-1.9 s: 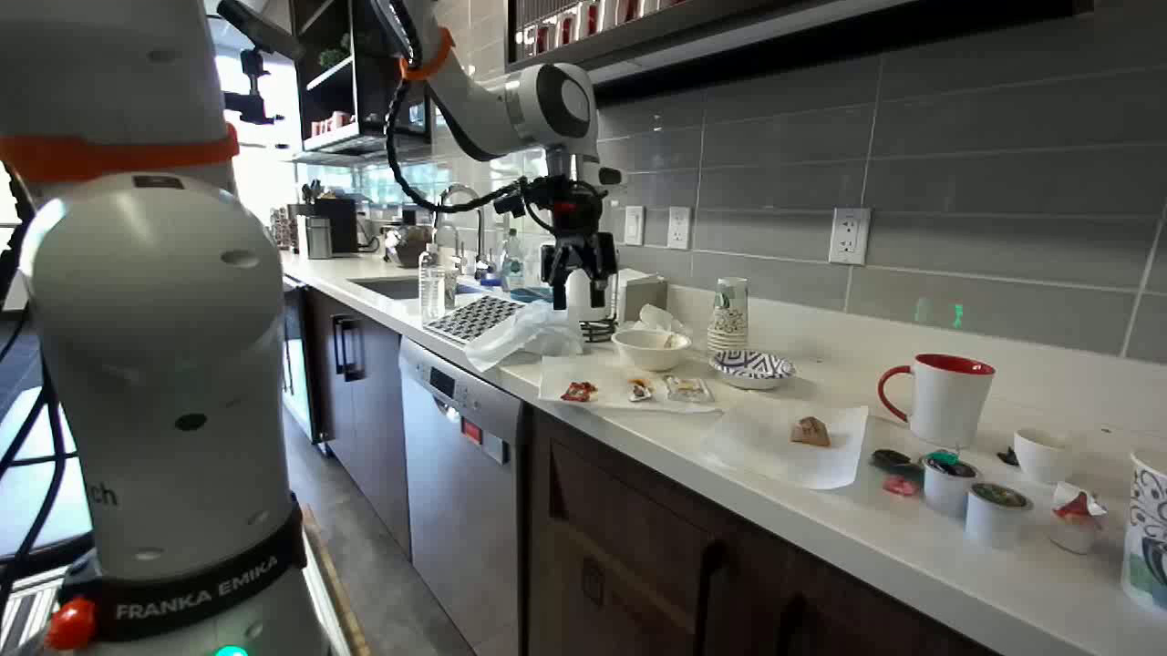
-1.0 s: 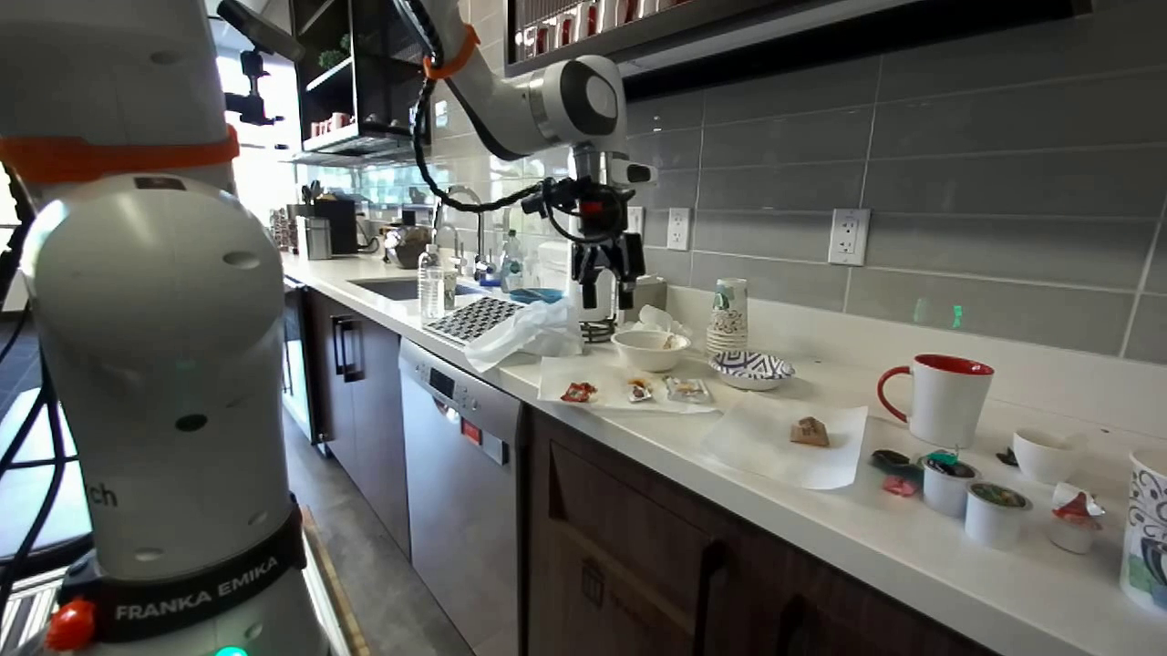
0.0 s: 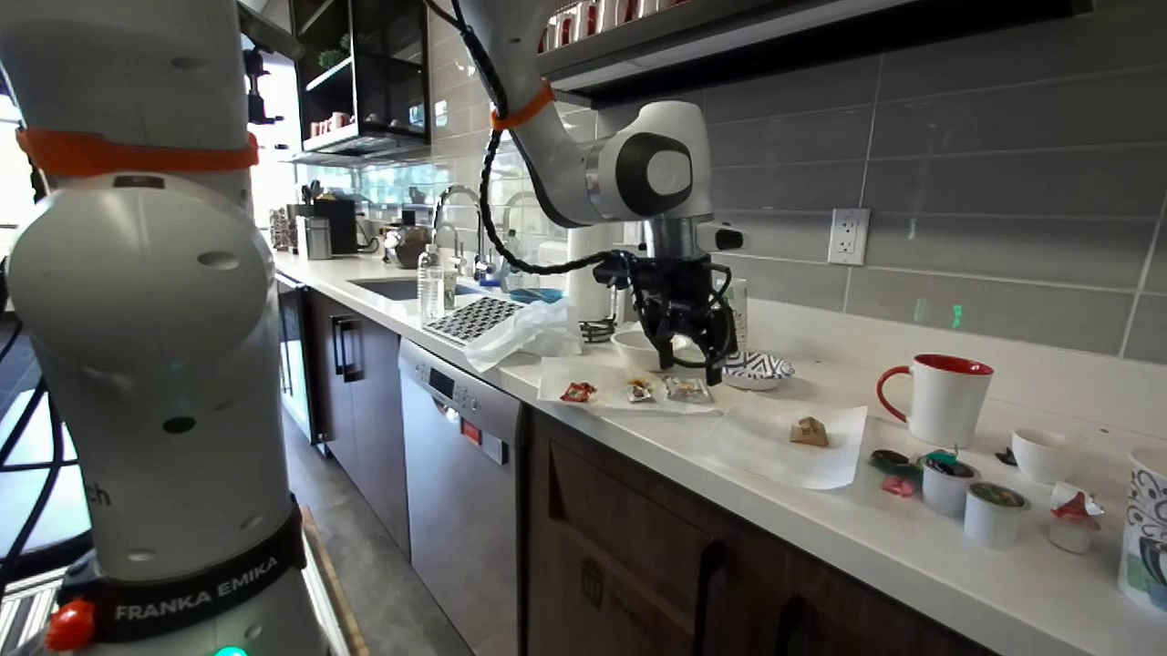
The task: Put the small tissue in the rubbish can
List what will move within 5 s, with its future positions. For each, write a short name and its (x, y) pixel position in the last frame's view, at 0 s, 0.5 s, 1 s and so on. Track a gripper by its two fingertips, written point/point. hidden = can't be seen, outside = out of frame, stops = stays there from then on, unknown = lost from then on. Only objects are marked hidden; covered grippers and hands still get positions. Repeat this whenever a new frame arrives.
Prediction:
gripper: (715, 382)/(670, 368) (713, 379)/(669, 365) (772, 394)/(718, 382) (811, 407)/(750, 392) (830, 418)/(765, 400) (849, 429)/(782, 410) (846, 430)/(791, 415) (826, 432)/(809, 427) (822, 428)/(821, 428) (828, 425)/(816, 422) (838, 430)/(793, 417)

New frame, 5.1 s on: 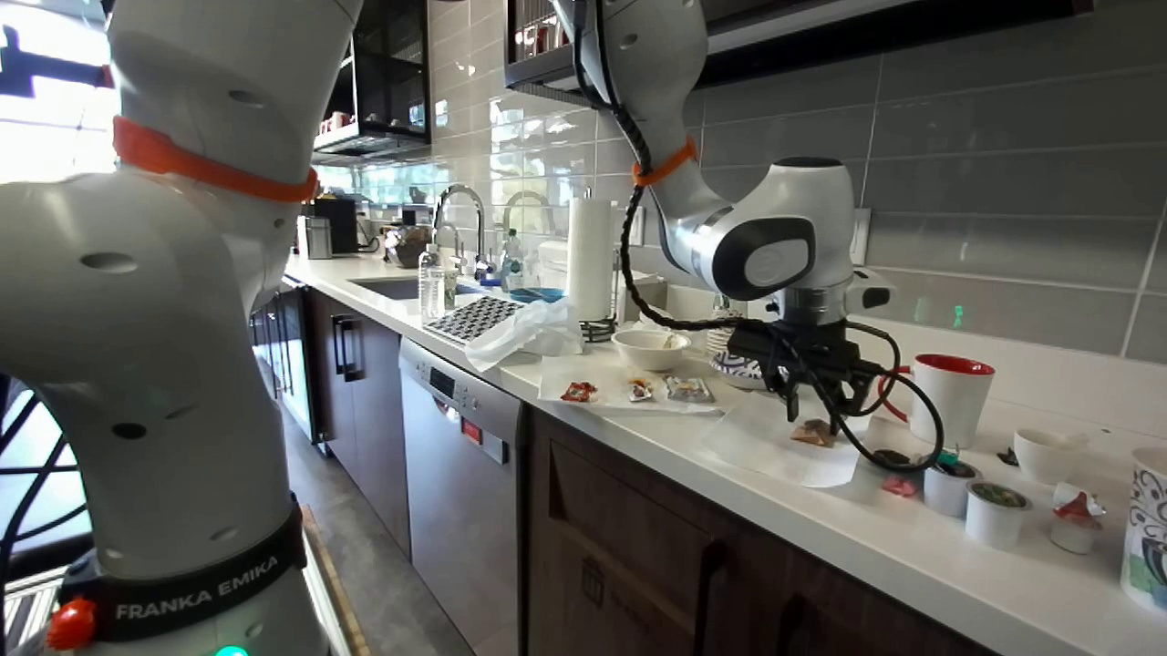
gripper: (836, 430)/(794, 418) (815, 427)/(812, 426) (814, 424)/(813, 424) (807, 402)/(800, 401) (824, 425)/(781, 412) (842, 435)/(784, 418) (839, 430)/(801, 419) (837, 427)/(794, 415) (815, 426)/(810, 425) (816, 424)/(815, 424) (814, 398)/(813, 398)

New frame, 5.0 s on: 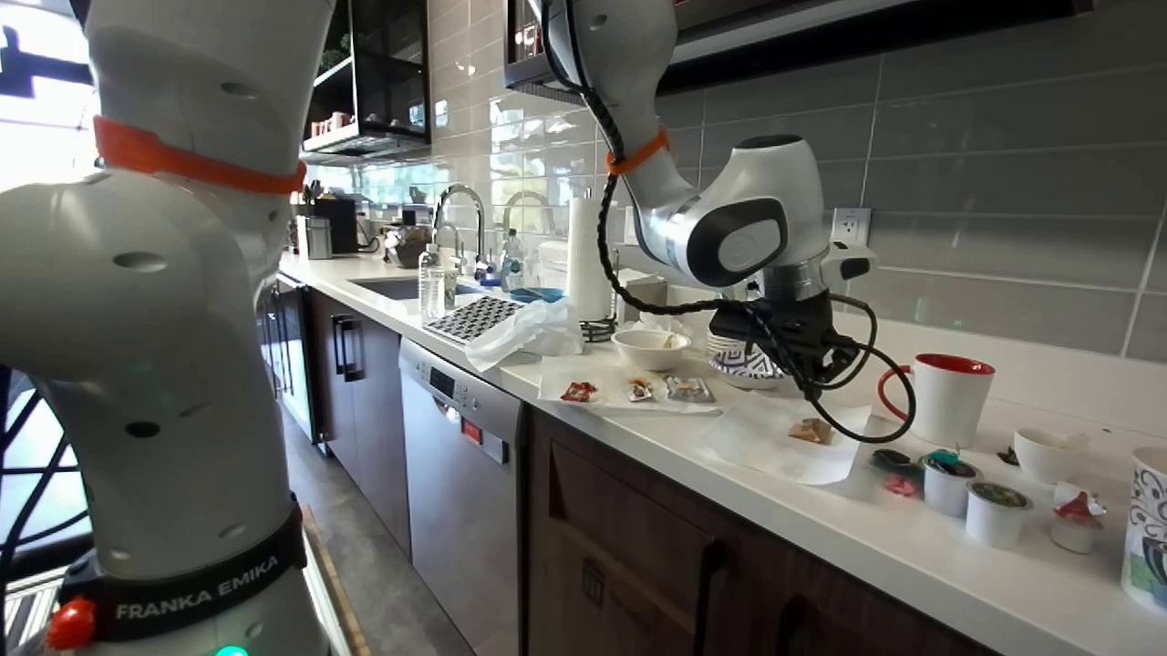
small brown tissue: (811, 432) (811, 432) (811, 432) (811, 432) (811, 430) (813, 421) (799, 399) (739, 369) (675, 355) (617, 358) (574, 364)
gripper: (814, 398)/(813, 398) (825, 412)/(788, 402) (845, 428)/(791, 411) (842, 433)/(804, 420) (830, 431)/(811, 424) (824, 423)/(823, 423) (818, 393)/(817, 393) (754, 363)/(753, 362) (680, 357)/(680, 357) (623, 360)/(623, 360) (586, 360)/(585, 360)

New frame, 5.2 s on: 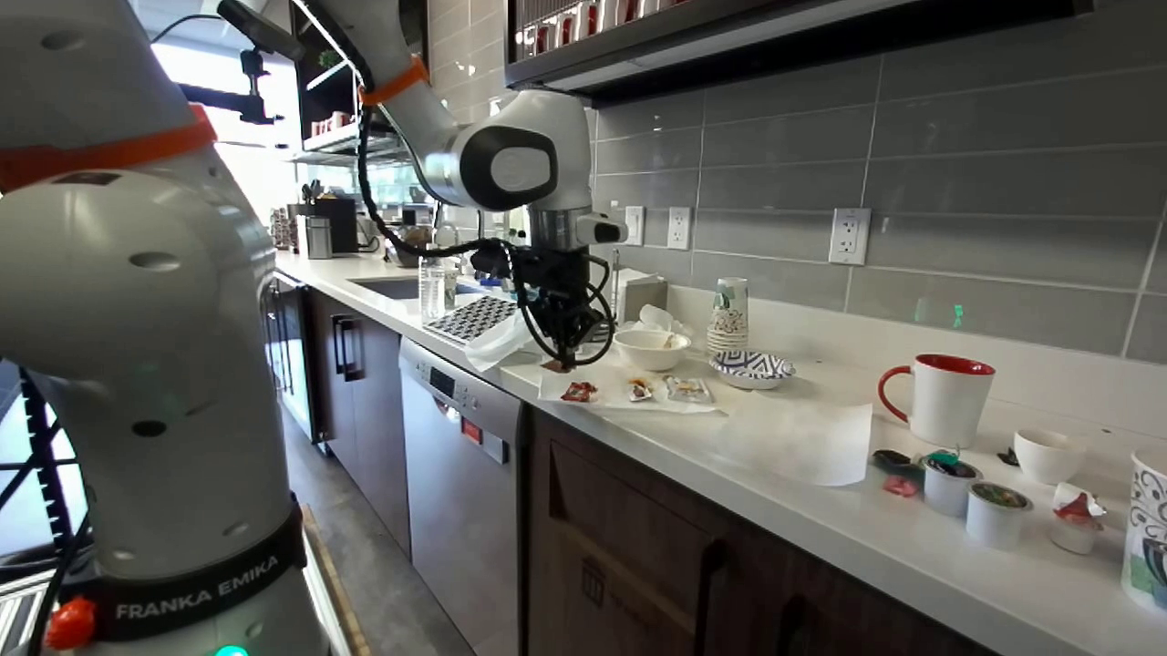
small brown tissue: (558, 366) (530, 390) (523, 414) (537, 428) (546, 451) (549, 471) (551, 477) (563, 478) (556, 481) (553, 495) (555, 511)
gripper: (568, 367)/(568, 367) (540, 393)/(540, 393) (529, 419)/(529, 419) (552, 436)/(552, 435) (563, 455)/(563, 455) (560, 483)/(560, 482) (565, 486)/(565, 486) (579, 482)/(579, 482) (571, 483)/(570, 483) (567, 496)/(567, 496) (565, 513)/(565, 512)

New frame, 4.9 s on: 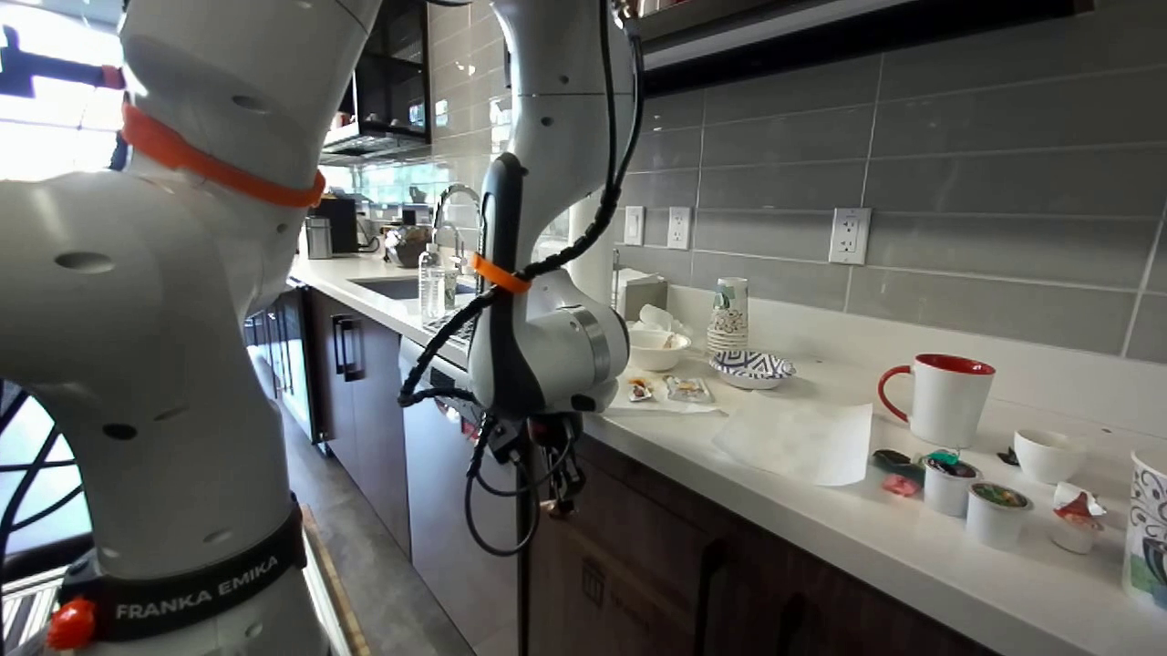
small brown tissue: (556, 507) (553, 521) (560, 520) (578, 526) (582, 545) (604, 555) (615, 547) (609, 545) (611, 554) (613, 563) (620, 563)
gripper: (567, 507)/(566, 507) (563, 523)/(563, 523) (571, 522)/(571, 521) (590, 524)/(590, 524) (596, 541)/(596, 540) (618, 551)/(617, 551) (630, 544)/(629, 544) (624, 543)/(624, 543) (625, 549)/(625, 549) (629, 560)/(629, 560) (634, 562)/(633, 562)

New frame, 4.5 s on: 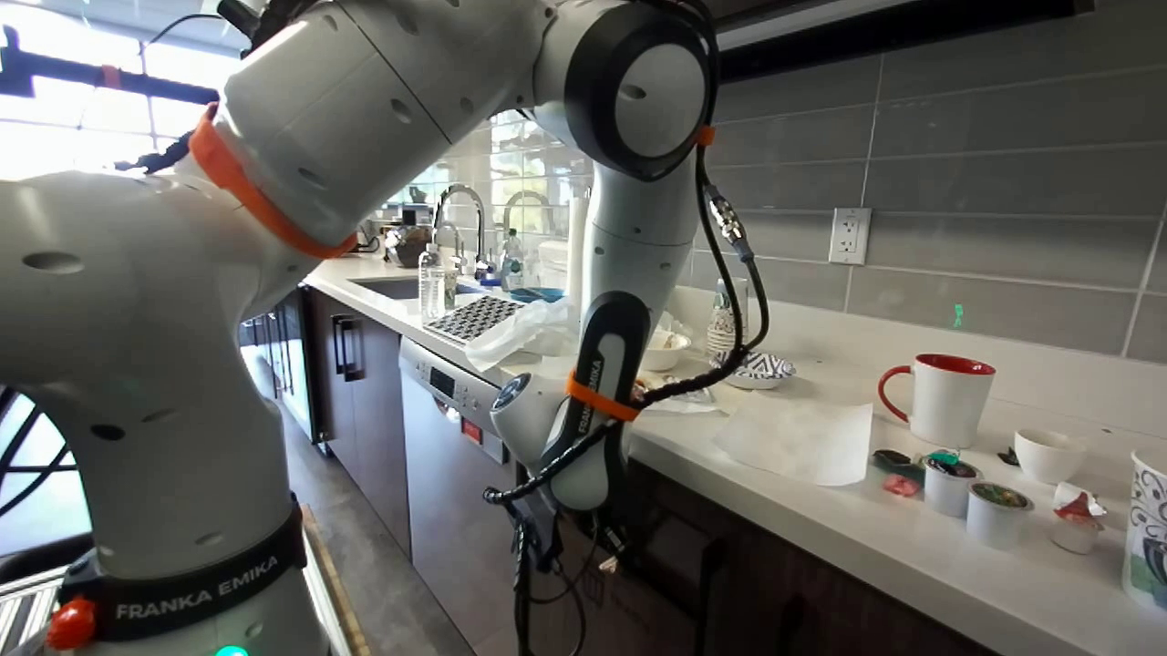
small brown tissue: (613, 563) (620, 563) (627, 563) (632, 562) (631, 557) (630, 552) (633, 549) (637, 546) (640, 545) (643, 545) hidden
gripper: (629, 560)/(629, 560) (633, 562)/(632, 562) (642, 558)/(641, 558) (647, 551)/(647, 551) (642, 541)/(641, 541) (641, 538)/(640, 538) (643, 535)/(643, 535) (647, 531)/(646, 531) (649, 529)/(649, 529) (653, 530)/(653, 530) (658, 533)/(639, 532)

